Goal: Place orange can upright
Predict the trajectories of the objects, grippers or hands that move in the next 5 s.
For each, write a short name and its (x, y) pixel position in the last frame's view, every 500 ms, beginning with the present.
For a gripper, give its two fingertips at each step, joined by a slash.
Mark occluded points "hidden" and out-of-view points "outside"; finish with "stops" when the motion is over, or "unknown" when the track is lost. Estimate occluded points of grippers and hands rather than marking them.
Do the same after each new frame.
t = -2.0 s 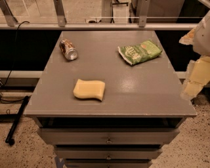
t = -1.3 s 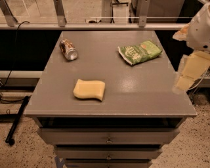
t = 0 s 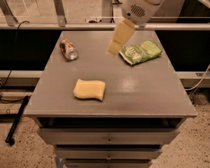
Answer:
orange can: (68, 50) (68, 50) (68, 50) (68, 50) (68, 50) (68, 50) (68, 50) (68, 50) (69, 50) (70, 43) (72, 38)
robot gripper: (110, 55)/(120, 29) (84, 49)/(103, 25) (65, 47)/(94, 24) (55, 49)/(91, 30) (47, 50)/(84, 34) (46, 51)/(82, 35) (48, 52)/(82, 37) (54, 55)/(81, 40) (60, 55)/(78, 45) (62, 47)/(78, 38) (62, 41)/(75, 32)

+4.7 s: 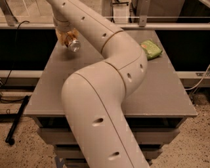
orange can: (71, 40) (72, 36) (74, 32) (77, 32) (85, 34) (95, 37) (105, 46) (114, 55) (118, 60) (122, 65) (126, 68)
robot gripper: (63, 45)/(78, 35) (62, 39)/(74, 30) (61, 34)/(69, 24) (63, 33)/(68, 22) (72, 35)/(76, 24) (83, 37)/(86, 26) (94, 46)/(98, 35) (104, 55)/(109, 45) (109, 61)/(114, 49) (113, 66)/(118, 53) (118, 69)/(123, 56)

